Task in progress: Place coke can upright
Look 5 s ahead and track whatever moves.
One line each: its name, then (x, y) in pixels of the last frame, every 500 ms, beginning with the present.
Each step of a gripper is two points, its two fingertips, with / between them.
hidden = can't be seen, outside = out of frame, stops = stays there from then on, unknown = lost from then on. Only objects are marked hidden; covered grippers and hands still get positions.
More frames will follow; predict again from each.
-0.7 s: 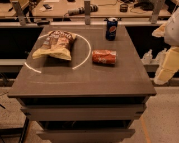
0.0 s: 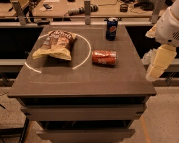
robot gripper: (150, 79)/(147, 35) (138, 74)/(138, 34) (127, 70)/(129, 34) (118, 66)/(121, 34) (112, 64)/(114, 36) (106, 65)/(109, 39) (101, 67)/(104, 42) (100, 68)/(103, 44) (100, 69)/(103, 46) (100, 68)/(102, 48) (102, 65)/(103, 51)

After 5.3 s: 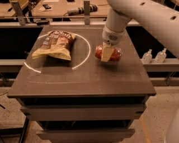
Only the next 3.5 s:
red coke can: (109, 53) (115, 44) (120, 39) (119, 44) (119, 50) (117, 54) (116, 54) (114, 53)
robot gripper: (104, 60)/(106, 47) (110, 50)/(112, 37) (115, 44)/(116, 31) (114, 49)/(116, 37) (113, 54)/(116, 43) (112, 58)/(115, 47) (110, 57)/(113, 47) (109, 57)/(112, 47)

